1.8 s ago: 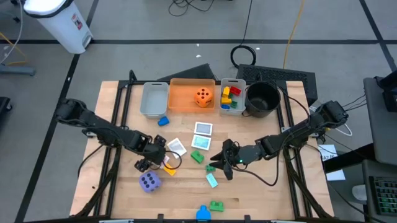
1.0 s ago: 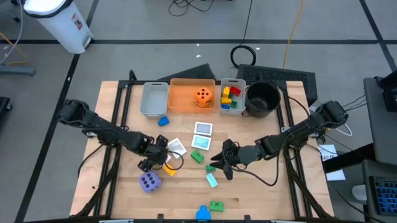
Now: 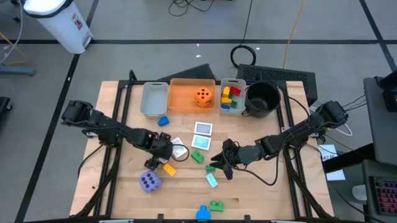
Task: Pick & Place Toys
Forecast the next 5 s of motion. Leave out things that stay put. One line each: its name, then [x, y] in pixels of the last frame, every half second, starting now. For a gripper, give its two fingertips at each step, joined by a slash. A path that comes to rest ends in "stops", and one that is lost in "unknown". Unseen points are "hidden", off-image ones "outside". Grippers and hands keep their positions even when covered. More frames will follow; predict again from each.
pink card deck: [162, 159] [162, 159] [162, 159] [162, 158] [160, 155] [160, 138] [163, 113] [163, 91] [153, 85] [149, 87] [153, 93]
robot's left gripper: [168, 148]/[161, 163] [167, 149]/[160, 163] [166, 148]/[160, 162] [165, 150]/[161, 161] [160, 148]/[157, 160] [163, 139]/[164, 151] [167, 112]/[172, 122] [159, 89]/[169, 93] [149, 80]/[161, 81] [146, 83]/[159, 84] [148, 93]/[161, 92]
robot's right gripper: [210, 165]/[211, 160] [210, 165]/[211, 160] [210, 165]/[211, 160] [210, 165]/[211, 160] [210, 165]/[211, 160] [209, 165]/[210, 160] [206, 164]/[206, 159] [205, 161]/[204, 155] [200, 138]/[200, 133] [201, 110]/[204, 107] [203, 101]/[206, 97]

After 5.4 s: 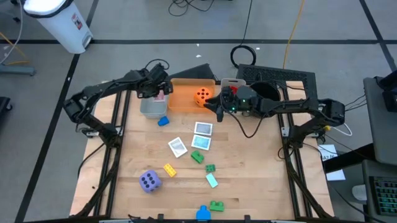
robot's left gripper: [155, 94]/[166, 92] [155, 96]/[166, 94] [155, 94]/[165, 92] [155, 96]/[166, 95] [154, 96]/[167, 94] [161, 94]/[174, 91] [168, 90]/[179, 87] [172, 94]/[178, 103] [167, 122]/[168, 135] [174, 139]/[177, 148] [170, 147]/[174, 154]
robot's right gripper: [203, 104]/[205, 100] [206, 108]/[207, 104] [207, 109]/[208, 106] [207, 110]/[209, 106] [207, 110]/[209, 106] [207, 109]/[209, 106] [206, 108]/[208, 105] [204, 109]/[206, 107] [200, 141]/[201, 137] [197, 159]/[198, 153] [200, 157]/[202, 152]

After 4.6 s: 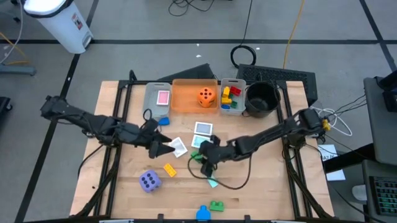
large green toy block: [197, 157] [197, 157] [197, 157] [197, 157] [198, 156] [199, 156] [200, 155] [197, 153] [192, 143] [193, 135] [196, 138]
robot's left gripper: [173, 141]/[176, 150] [170, 149]/[174, 156] [172, 152]/[177, 160] [172, 151]/[177, 159] [172, 151]/[177, 158] [172, 150]/[178, 157] [172, 150]/[178, 157] [172, 150]/[178, 157] [174, 142]/[181, 147] [185, 132]/[189, 130] [192, 140]/[197, 136]
robot's right gripper: [196, 160]/[198, 154] [199, 157]/[202, 153] [194, 157]/[196, 152] [194, 159]/[196, 154] [196, 159]/[198, 154] [199, 158]/[201, 153] [200, 156]/[201, 154] [198, 155]/[199, 153] [192, 141]/[193, 139] [193, 136]/[194, 134] [194, 139]/[195, 136]

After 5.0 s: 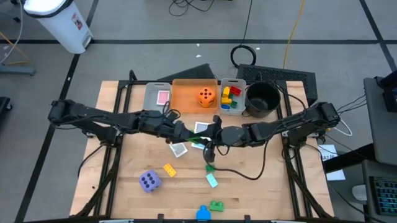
large green toy block: [195, 138] [198, 141] [198, 138] [198, 140] [198, 139] [199, 136] [200, 133] [201, 131] [204, 132] stops
robot's left gripper: [191, 140]/[197, 136] [196, 142]/[201, 137] [197, 140]/[199, 138] [196, 141]/[199, 140] [196, 141]/[198, 140] [196, 137]/[198, 137] [198, 135]/[199, 138] [198, 131]/[199, 135] [204, 133]/[205, 137] stops
robot's right gripper: [194, 138]/[195, 136] [198, 140]/[199, 137] [198, 140]/[199, 137] [197, 143]/[198, 139] [198, 148]/[198, 140] [206, 137]/[205, 127] [206, 139]/[205, 132] [203, 138]/[201, 132] [204, 140]/[202, 134] [206, 142]/[203, 136] [206, 141]/[205, 138]

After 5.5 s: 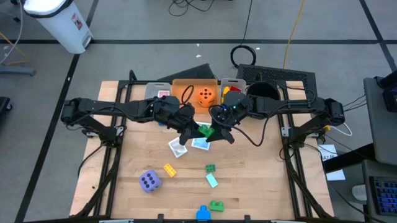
large green toy block: [206, 131] [207, 131] [206, 116] [216, 66] [224, 71] [229, 77] [230, 85] [231, 90] [231, 94] [233, 97] [235, 99]
robot's left gripper: [204, 131]/[205, 136] [204, 129]/[204, 135] [195, 109]/[194, 114] [185, 88]/[184, 94] [182, 88]/[181, 94] [181, 89]/[181, 95] [181, 87]/[182, 92] stops
robot's right gripper: [206, 141]/[205, 137] [206, 141]/[205, 137] [206, 125]/[205, 122] [211, 75]/[213, 73] [224, 65]/[228, 64] [228, 86]/[232, 84] [230, 91]/[234, 89] [232, 96]/[235, 93] [233, 98]/[235, 95] [232, 100]/[235, 95] [221, 84]/[226, 79]

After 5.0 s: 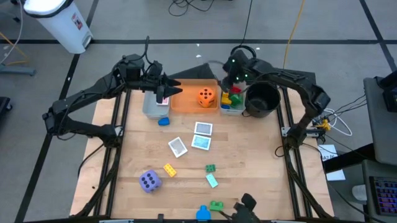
robot's left gripper: [181, 84]/[183, 90] [172, 107]/[174, 113] [167, 139]/[167, 147] [161, 151]/[163, 159] [173, 158]/[175, 165] [171, 161]/[173, 169] [171, 161]/[174, 168] [180, 172]/[184, 179] [185, 183]/[188, 190] [182, 188]/[184, 196] [181, 189]/[183, 197]
robot's right gripper: [221, 84]/[226, 79] [203, 70]/[207, 66] [194, 122]/[194, 116] [210, 158]/[210, 151] [221, 177]/[221, 170] [214, 194]/[214, 185] [217, 199]/[216, 191] [218, 211]/[216, 202] [217, 213]/[216, 204] [217, 204]/[217, 196] [219, 212]/[218, 204]

